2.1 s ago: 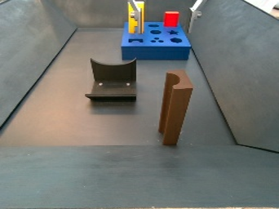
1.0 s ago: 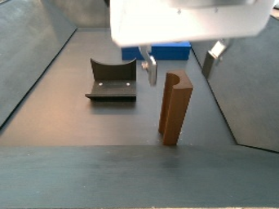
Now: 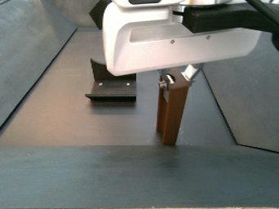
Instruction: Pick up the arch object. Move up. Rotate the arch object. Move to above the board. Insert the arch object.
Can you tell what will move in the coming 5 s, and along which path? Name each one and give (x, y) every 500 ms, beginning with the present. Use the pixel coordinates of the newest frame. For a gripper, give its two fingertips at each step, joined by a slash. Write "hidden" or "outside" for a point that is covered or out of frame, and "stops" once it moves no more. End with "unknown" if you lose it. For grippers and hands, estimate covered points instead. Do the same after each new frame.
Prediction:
brown arch block: (172, 106) (173, 105) (172, 101) (175, 73) (178, 46) (179, 24) (178, 10) (179, 13) (177, 28) (173, 51) (172, 61)
gripper: (164, 99)/(184, 95) (165, 97)/(185, 93) (165, 93)/(185, 89) (172, 72)/(193, 68) (174, 35)/(193, 32) (174, 5)/(192, 4) outside outside (172, 15)/(190, 14) (169, 42)/(184, 42) (157, 48)/(191, 47)

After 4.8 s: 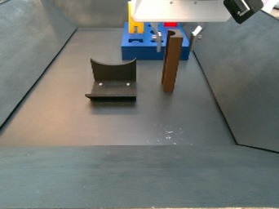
brown arch block: (172, 61) (172, 61) (172, 61) (172, 61) (172, 61) (172, 61) (172, 61) (177, 55) (182, 48) (188, 41) (199, 23)
gripper: (160, 50)/(188, 50) (159, 34)/(194, 34) (161, 18)/(199, 20) (162, 17)/(199, 23) (166, 15)/(196, 25) (171, 14)/(191, 27) (176, 14)/(186, 27) (175, 25)/(183, 40) (173, 47)/(177, 57) (186, 33)/(189, 39) (203, 8)/(207, 13)

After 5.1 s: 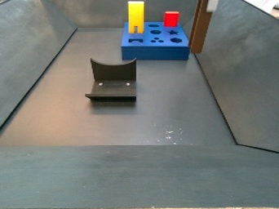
brown arch block: (202, 19) (204, 2) (169, 0) hidden hidden hidden hidden (142, 4) (139, 15) (132, 18) (139, 18)
gripper: (206, 3)/(210, 7) outside outside outside outside outside outside outside (133, 3)/(145, 3) (126, 7)/(138, 7) (132, 6)/(144, 6)

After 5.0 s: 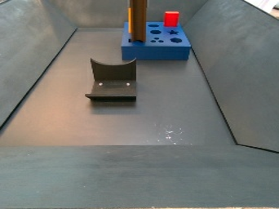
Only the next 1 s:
brown arch block: (139, 18) (136, 20) (137, 26)
gripper: (132, 6)/(144, 6) (127, 10)/(139, 10) (131, 21)/(142, 21)

